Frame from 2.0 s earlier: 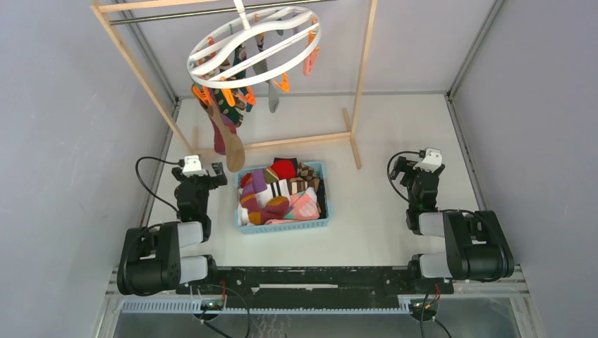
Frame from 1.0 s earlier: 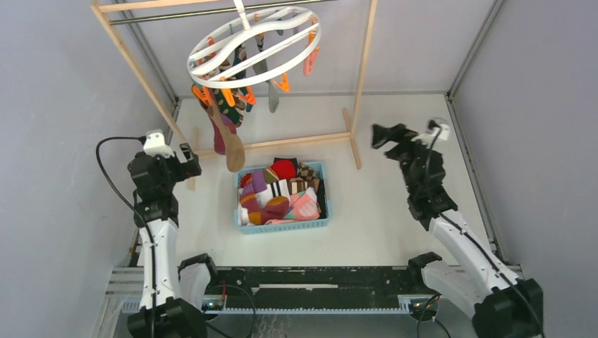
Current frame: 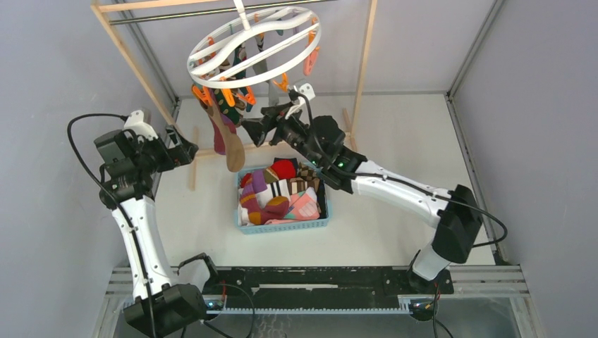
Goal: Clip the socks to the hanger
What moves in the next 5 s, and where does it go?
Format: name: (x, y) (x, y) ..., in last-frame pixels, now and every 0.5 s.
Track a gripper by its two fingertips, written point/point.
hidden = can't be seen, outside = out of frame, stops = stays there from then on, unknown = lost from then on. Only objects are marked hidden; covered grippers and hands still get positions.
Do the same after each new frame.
robot's left gripper: (171, 153)/(196, 146) (175, 147)/(199, 141) (179, 147)/(202, 144) (175, 141)/(199, 141) (182, 118)/(200, 122) (196, 97)/(208, 96) (208, 93)/(218, 94) (210, 94)/(220, 94) (210, 92)/(220, 93) (209, 91)/(219, 93) (205, 89)/(215, 91)
robot's right gripper: (240, 122)/(260, 111) (221, 112)/(238, 103) (223, 97)/(233, 92) (220, 100)/(227, 96) (216, 105)/(222, 101) (214, 107)/(220, 103) (213, 109)/(219, 105) (221, 106)/(236, 99) (216, 102)/(236, 93) (215, 97)/(231, 90) (212, 97)/(228, 89)

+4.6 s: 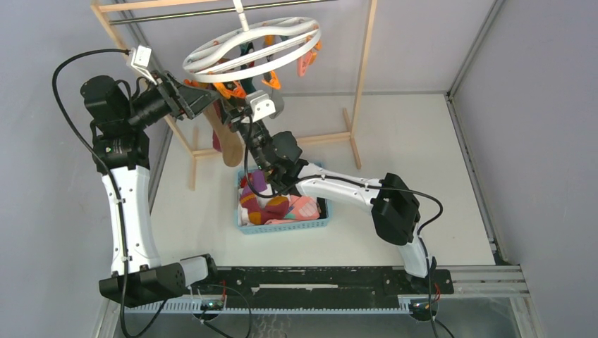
robot's left gripper: (208, 91)/(218, 92) (203, 88)/(213, 90) (203, 90)/(212, 92) (197, 90)/(207, 91) (196, 89)/(205, 90) (203, 91)/(209, 92) (208, 90)/(215, 91) (213, 90)/(219, 91) stops
robot's right gripper: (216, 93)/(230, 87) (211, 98)/(227, 91) (206, 95)/(226, 86) (200, 94)/(218, 86) (209, 97)/(214, 95) (212, 100)/(216, 98) (210, 102)/(214, 99) (210, 102)/(215, 99) (208, 103)/(212, 101) (206, 103)/(212, 100) (237, 132)/(253, 123)

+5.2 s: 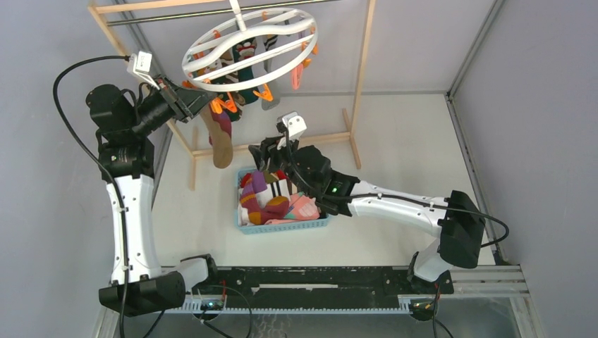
robot's right gripper: (251, 146)/(266, 139) (242, 174)/(254, 169) (238, 165)/(249, 164) (245, 173)/(256, 173) (250, 178)/(253, 178) (249, 175)/(249, 175) (264, 187)/(265, 187) (259, 181)/(273, 184) (262, 178)/(275, 183) (264, 182)/(274, 186) (270, 184)/(272, 185)

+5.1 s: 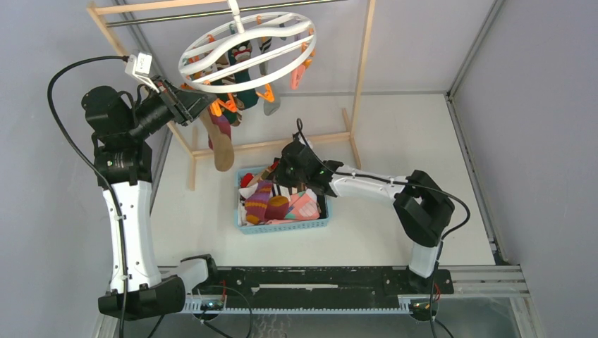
purple sock with orange stripes: (263, 204) (254, 174) (244, 170) (235, 159) (234, 155) (234, 151) (232, 147) (229, 145) (229, 145) (226, 147) (224, 148)
robot's left gripper: (214, 94)/(215, 94) (216, 97)/(217, 97) (218, 96)/(219, 96) (219, 95)/(220, 95) (220, 95)/(220, 96) (220, 95)/(221, 96) (220, 95)/(221, 96) (217, 96)/(226, 101) (208, 119)/(220, 122) (219, 131)/(219, 131) (216, 131)/(216, 131)
robot's right gripper: (268, 180)/(268, 180) (248, 149)/(248, 149) (236, 141)/(236, 141) (229, 128)/(229, 128) (230, 121)/(230, 121) (231, 118)/(231, 118) (228, 112)/(228, 112) (225, 110)/(225, 110) (225, 111)/(225, 111) (225, 115)/(223, 113) (240, 113)/(237, 108)

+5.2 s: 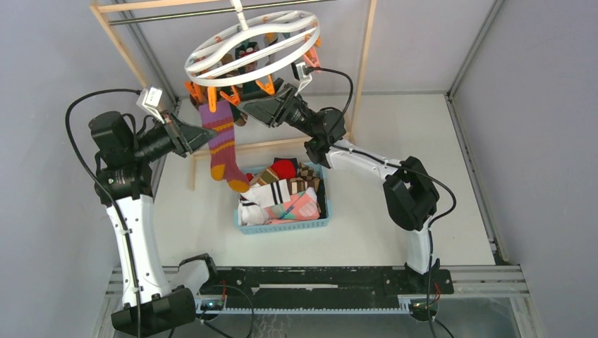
purple sock with orange stripes: (222, 148) (221, 145) (219, 146) (218, 146) (219, 136) (217, 123) (213, 132) (220, 122) (214, 124) stops
robot's left gripper: (216, 131)/(216, 131) (214, 131)/(214, 131) (213, 130)/(213, 130) (213, 131)/(213, 131) (198, 128)/(210, 129) (189, 119)/(207, 121) (189, 99)/(203, 97) (193, 92)/(204, 89) (194, 84)/(203, 81) (199, 82)/(200, 81) (199, 83)/(200, 82)
robot's right gripper: (238, 105)/(234, 99) (233, 104)/(230, 99) (231, 109)/(230, 105) (231, 108)/(229, 104) (224, 109)/(224, 109) (211, 102)/(211, 102) (204, 98)/(204, 98) (201, 99)/(201, 99) (200, 99)/(200, 99) (200, 100)/(202, 98) (217, 127)/(232, 118)

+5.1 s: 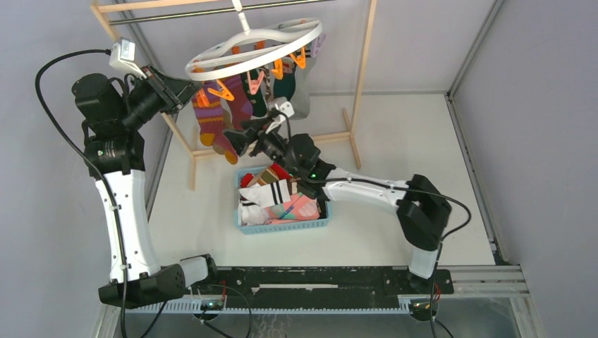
white sock with black stripes: (265, 193) (265, 193) (265, 193) (265, 193) (265, 193) (265, 193) (265, 193) (267, 188) (269, 181) (266, 186) (263, 194)
robot's right gripper: (225, 131)/(240, 122) (277, 149)/(294, 148) (278, 197)/(292, 198) (279, 198)/(291, 201) (280, 197)/(290, 202) (282, 200)/(292, 206) (282, 193)/(286, 196) (281, 193)/(282, 194) (293, 172)/(293, 172) (286, 170)/(286, 170) (271, 188)/(271, 188)

